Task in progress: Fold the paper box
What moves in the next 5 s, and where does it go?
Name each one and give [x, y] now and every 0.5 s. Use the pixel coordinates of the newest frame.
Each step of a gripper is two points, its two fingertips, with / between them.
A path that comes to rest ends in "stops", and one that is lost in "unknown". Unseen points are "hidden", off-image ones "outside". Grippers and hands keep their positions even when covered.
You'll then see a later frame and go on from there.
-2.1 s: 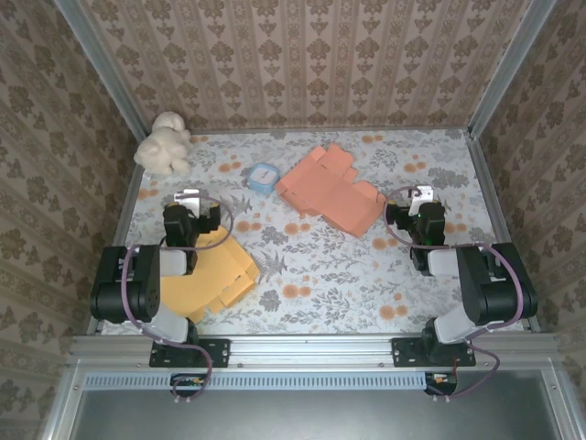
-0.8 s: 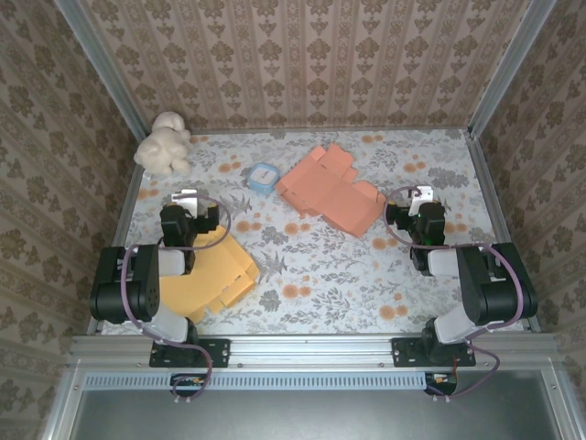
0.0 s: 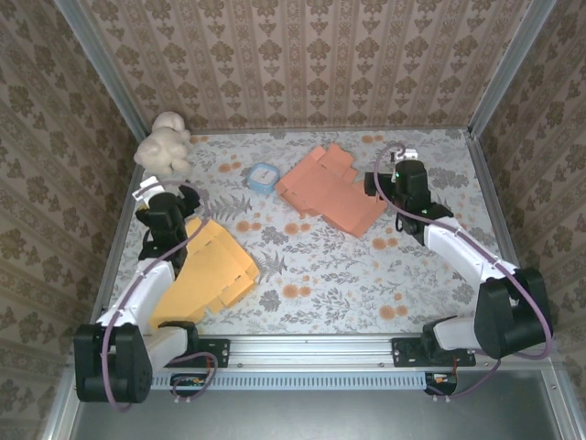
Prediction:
salmon paper box blank: [330, 190] [330, 190] [331, 191] [336, 198] [337, 206] [336, 214] [338, 217] [338, 223] [340, 228] [341, 234] [341, 234]
robot's left gripper: [151, 203]/[181, 186] [235, 201]/[265, 191] [249, 205]/[277, 196] [259, 213]/[287, 206] [263, 213]/[291, 206] [275, 211]/[297, 206] [290, 205]/[293, 204] [290, 197]/[291, 197] [299, 201]/[299, 201] stops
robot's right gripper: [374, 175]/[407, 176] [339, 203]/[370, 202] [334, 214]/[363, 213] [332, 224]/[362, 227] [325, 249]/[356, 250] [347, 245]/[377, 246] [354, 247]/[384, 246] [339, 228]/[364, 219] [339, 189]/[349, 169] [358, 202]/[360, 180] [366, 206]/[368, 188]

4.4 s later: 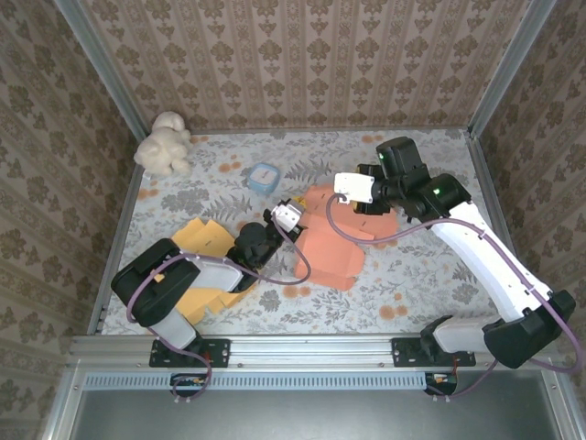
salmon paper box blank: [341, 234] [341, 234] [341, 234] [341, 235] [342, 236] [346, 239] [350, 241] [353, 244] [353, 242] [351, 240] [349, 240]
robot's left gripper: [301, 201]/[301, 201] [299, 200]/[299, 200] [299, 200]/[299, 200] [299, 201]/[299, 201] [295, 198]/[302, 203] [281, 191]/[292, 194] [313, 210]/[321, 211] [337, 229]/[344, 232] [335, 219]/[341, 221] [316, 204]/[323, 204] [316, 203]/[321, 204]
robot's right gripper: [355, 200]/[357, 177] [366, 204]/[368, 184] [363, 207]/[364, 194] [365, 206]/[366, 201] [366, 204]/[366, 204] [375, 207]/[375, 206] [375, 208]/[376, 207] [375, 210]/[375, 210] [377, 209]/[377, 208] [377, 213]/[377, 213] [374, 216]/[374, 215]

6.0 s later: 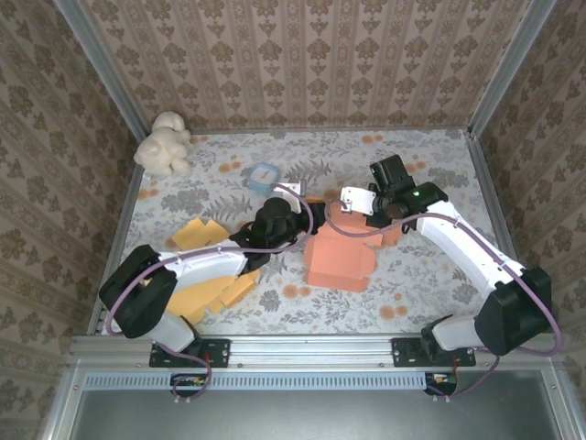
robot's left gripper: [321, 205]/[327, 205] [305, 199]/[311, 199] [299, 210]/[304, 209] [315, 213]/[320, 212] [313, 216]/[319, 216] [274, 207]/[281, 209] [269, 216]/[278, 218] [282, 218]/[290, 224] [290, 220]/[297, 226] [300, 222]/[306, 229] [307, 225]/[313, 232]
robot's right gripper: [366, 209]/[366, 208] [365, 210]/[365, 209] [369, 206]/[370, 205] [370, 206]/[370, 205] [369, 205]/[369, 204] [364, 202]/[364, 201] [352, 207]/[352, 206] stops

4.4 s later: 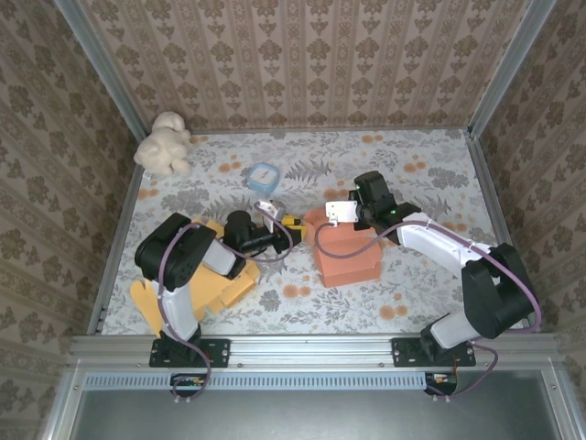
robot's left gripper: [300, 222]/[306, 229] [306, 225]/[312, 232] [307, 224]/[314, 230] [302, 220]/[311, 226] [299, 218]/[309, 224] [299, 216]/[308, 224] [300, 218]/[311, 228] [284, 216]/[295, 225] [284, 217]/[295, 227] [290, 222]/[301, 236] [299, 225]/[309, 239]

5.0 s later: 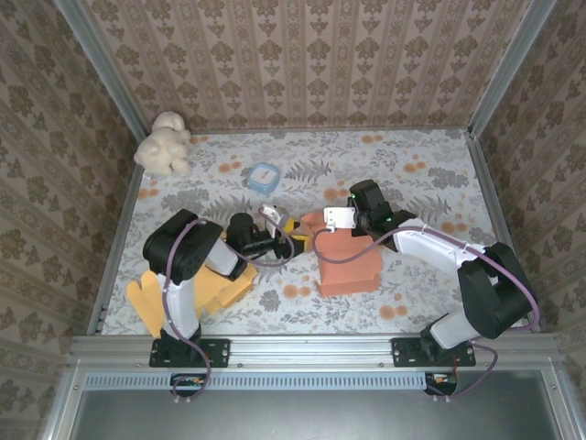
salmon paper box blank: [347, 250] [347, 249] [347, 248] [348, 247] [348, 247] [348, 247] [347, 247] [347, 247] [345, 246] [341, 246] [332, 247]
robot's left gripper: [299, 225]/[309, 239] [302, 224]/[314, 237] [306, 225]/[318, 237] [308, 227]/[319, 238] [297, 221]/[309, 233] [294, 222]/[303, 231] [306, 226]/[312, 234] [308, 227]/[317, 234] [306, 225]/[317, 233] [305, 222]/[315, 228] [303, 219]/[304, 220]

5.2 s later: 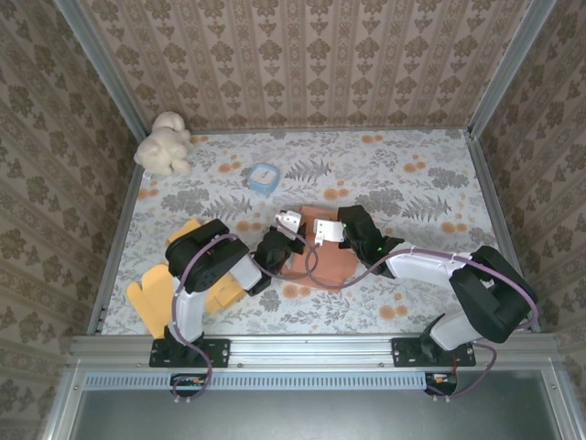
salmon paper box blank: [326, 248] [321, 250] [318, 253] stops
robot's left gripper: [300, 219]/[301, 220] [298, 217]/[300, 218] [303, 221]/[305, 222] [300, 218]/[302, 219] [294, 216]/[299, 218] [294, 218]/[300, 222] [299, 216]/[299, 216] [295, 214]/[300, 216] [283, 214]/[295, 220] [287, 217]/[295, 221] [296, 219]/[296, 219]
robot's right gripper: [341, 219]/[341, 212] [333, 221]/[340, 211] [328, 213]/[338, 206] [324, 215]/[334, 209] [323, 214]/[333, 208] [322, 215]/[332, 210] [324, 215]/[333, 210] [325, 214]/[335, 209] [324, 215]/[334, 211] [324, 217]/[334, 212] [329, 222]/[340, 217]

